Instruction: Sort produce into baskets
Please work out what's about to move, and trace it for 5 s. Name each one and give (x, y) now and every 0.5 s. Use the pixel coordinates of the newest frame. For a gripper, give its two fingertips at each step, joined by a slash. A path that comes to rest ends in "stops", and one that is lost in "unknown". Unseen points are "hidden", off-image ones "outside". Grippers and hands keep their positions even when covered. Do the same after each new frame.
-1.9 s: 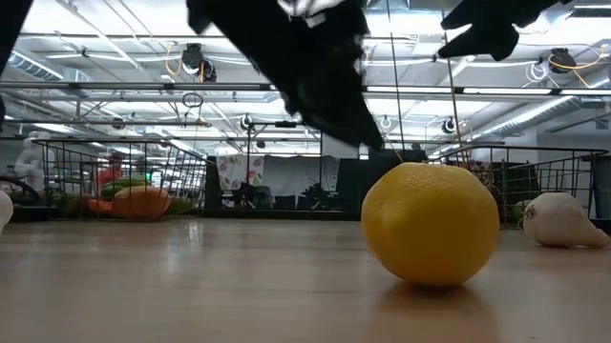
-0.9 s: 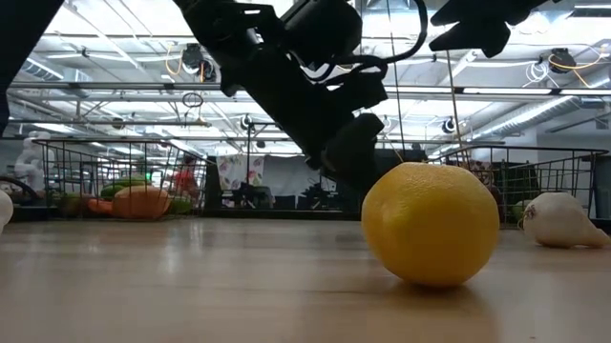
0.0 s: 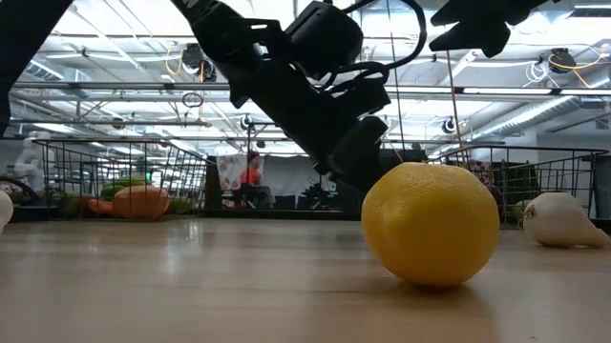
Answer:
yellow bell pepper: hidden hidden hidden hidden (346, 130) (286, 107) (204, 109) (179, 142) (178, 166) (180, 182) (182, 198)
robot's left gripper: (389, 199)/(396, 201) (389, 202)/(397, 205) (390, 201)/(397, 203) (393, 202)/(394, 202) (363, 168)/(363, 168) (249, 66)/(249, 67) (182, 88)/(182, 89) (168, 123)/(168, 124) (170, 147)/(170, 149) (171, 151)/(171, 157) (177, 106)/(179, 116)

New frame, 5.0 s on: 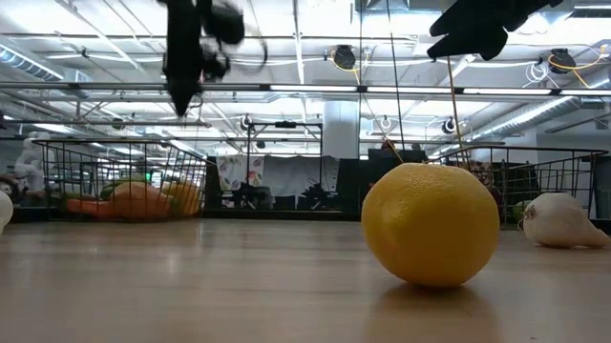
white garlic bulb: (2, 210) (2, 210) (2, 210) (2, 210) (2, 210) (2, 210) (7, 207) (125, 95) (158, 84) (162, 105) (162, 131)
robot's left gripper: (177, 106)/(179, 116) (242, 56)/(244, 48) (276, 19)/outside (1, 85)/outside outside (17, 199)/outside (33, 225)/outside (140, 114)/(95, 136) (194, 46)/(194, 59) (173, 92)/(181, 100) (159, 133)/(171, 143)
robot's right gripper: (430, 34)/(428, 54) (424, 44)/(423, 66) (413, 42)/(413, 67) (415, 32)/(414, 59) (416, 34)/(414, 60) stops

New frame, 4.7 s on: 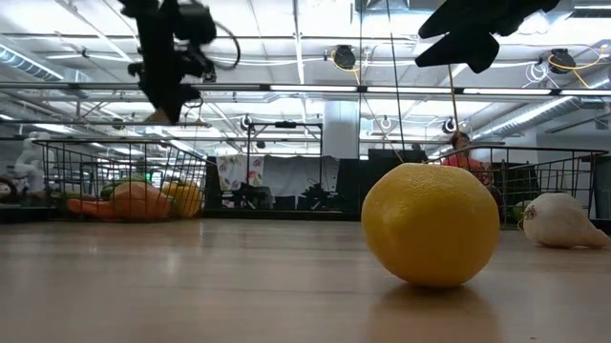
white garlic bulb: (561, 221) (561, 221) (561, 221) (561, 221) (561, 221) (563, 222) (513, 163) (432, 65) (398, 6) (412, 4) (409, 5)
robot's left gripper: (165, 112)/(176, 120) (158, 138)/(171, 150) (197, 100)/(211, 100) (247, 49)/(254, 34) (259, 64)/(263, 53) (259, 64)/(263, 52) (263, 55)/(265, 40) outside outside outside outside/(384, 10)
robot's right gripper: (419, 36)/(416, 63) (423, 44)/(420, 69) (496, 74)/(480, 101) (595, 172)/(561, 178) (584, 231)/(545, 211) (559, 231)/(535, 220) (538, 209)/(518, 204) (415, 34)/(399, 52) outside outside outside

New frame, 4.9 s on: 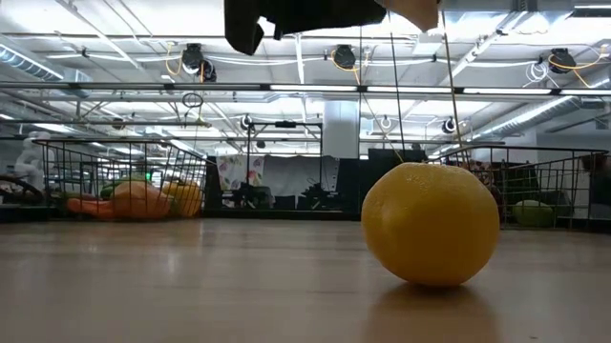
white garlic bulb: (411, 5) (402, 7) (401, 7) (403, 6) (407, 4) (406, 4) (379, 17) (303, 56) (228, 96) (167, 132) (164, 155)
robot's left gripper: outside/(382, 12) outside/(390, 13) outside/(391, 20) outside/(392, 17) outside/(393, 1) outside outside/(374, 24) (292, 71)/(287, 92) (191, 87)/(190, 100) (164, 125)/(166, 137) (164, 113)/(176, 123)
robot's right gripper: outside outside/(367, 5) outside/(367, 5) outside/(367, 5) outside/(362, 12) outside/(356, 10) outside (424, 35)/(416, 83) (443, 16)/(422, 76) (448, 11)/(425, 75) (447, 13)/(426, 76)

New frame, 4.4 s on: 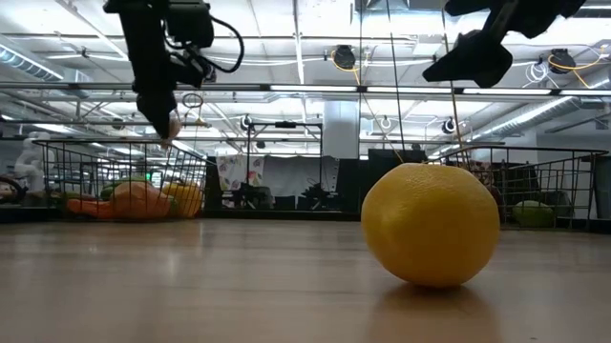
white garlic bulb: (167, 128) (165, 150) (162, 173) (160, 191) stops
yellow lemon: hidden hidden hidden hidden hidden hidden hidden (603, 112) (467, 72) (431, 97) (461, 152)
robot's left gripper: (165, 122)/(166, 134) (160, 120)/(168, 133) (218, 82)/(229, 72) (275, 50)/(263, 13) (287, 95)/(275, 69) (289, 93)/(277, 66) (288, 93)/(277, 66) (289, 94)/(277, 67) (286, 93)/(274, 64) (272, 90)/(260, 47) (263, 85)/(247, 34)
robot's right gripper: (447, 12)/(425, 75) (447, 12)/(425, 75) (489, 23)/(445, 90) outside/(581, 119) outside outside outside outside (415, 61)/(414, 53) (426, 109)/(434, 94) (440, 148)/(452, 131)

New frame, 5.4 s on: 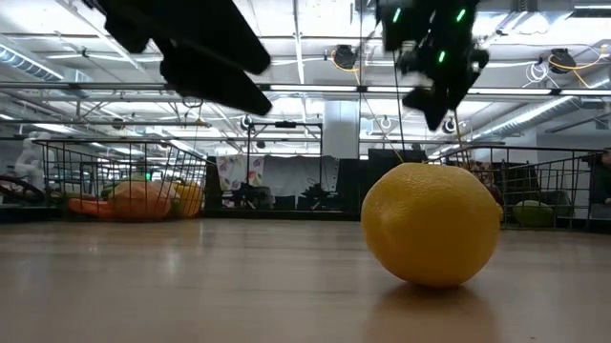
yellow lemon: (430, 224) (430, 224) (430, 224) (417, 218) (395, 217) (409, 205) (409, 139) (408, 73) hidden hidden hidden
robot's left gripper: (268, 110)/(262, 69) (278, 102)/outside (354, 142)/(443, 103) (371, 217)/(457, 219) (381, 218)/(446, 240) (386, 220)/(440, 252) (381, 181)/(408, 216) (397, 75)/(416, 90) outside outside outside
robot's right gripper: (434, 132)/(451, 113) (393, 17)/(415, 33) (383, 9)/(400, 27) (382, 9)/(399, 26) (384, 13)/(401, 27) (386, 14)/(402, 28) (386, 11)/(401, 25) outside outside outside outside

